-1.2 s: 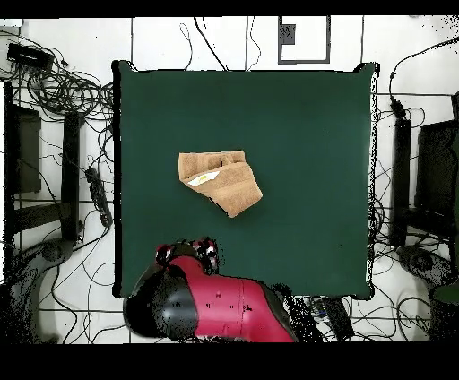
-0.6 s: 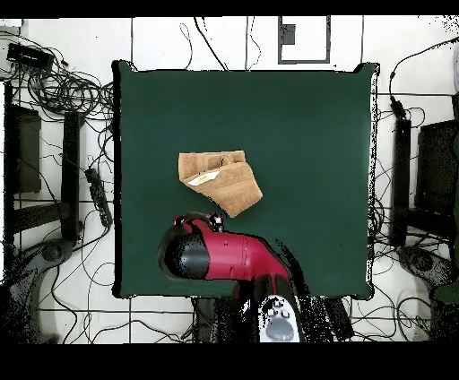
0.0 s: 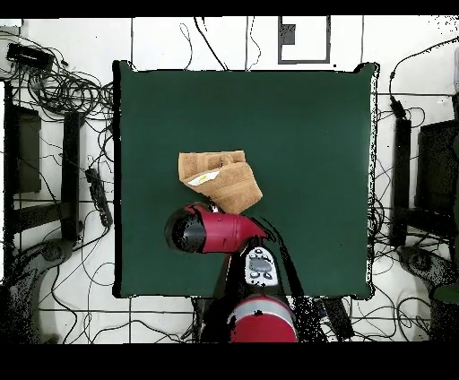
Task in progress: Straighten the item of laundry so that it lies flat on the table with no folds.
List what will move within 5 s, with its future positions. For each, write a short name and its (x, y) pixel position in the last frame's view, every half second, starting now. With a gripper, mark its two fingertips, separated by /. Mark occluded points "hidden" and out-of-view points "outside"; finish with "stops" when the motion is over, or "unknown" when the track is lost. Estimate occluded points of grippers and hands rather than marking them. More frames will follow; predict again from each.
gripper: (199, 210)/(212, 209) (198, 210)/(211, 208) (198, 210)/(211, 208) (198, 209)/(211, 207) (199, 209)/(211, 207) (199, 209)/(211, 207) (198, 204)/(211, 202) (197, 192)/(211, 191) (197, 188)/(211, 186) (197, 181)/(211, 180) (196, 178)/(210, 176)

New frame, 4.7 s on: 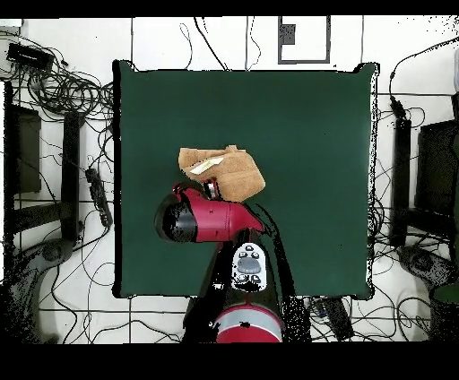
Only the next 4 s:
gripper: (197, 181)/(211, 179) (196, 178)/(210, 176) (197, 167)/(212, 165) (206, 141)/(221, 139) (216, 133)/(231, 132) (224, 140)/(238, 140) (225, 146)/(239, 146) (224, 157)/(237, 157) (226, 162)/(233, 162)

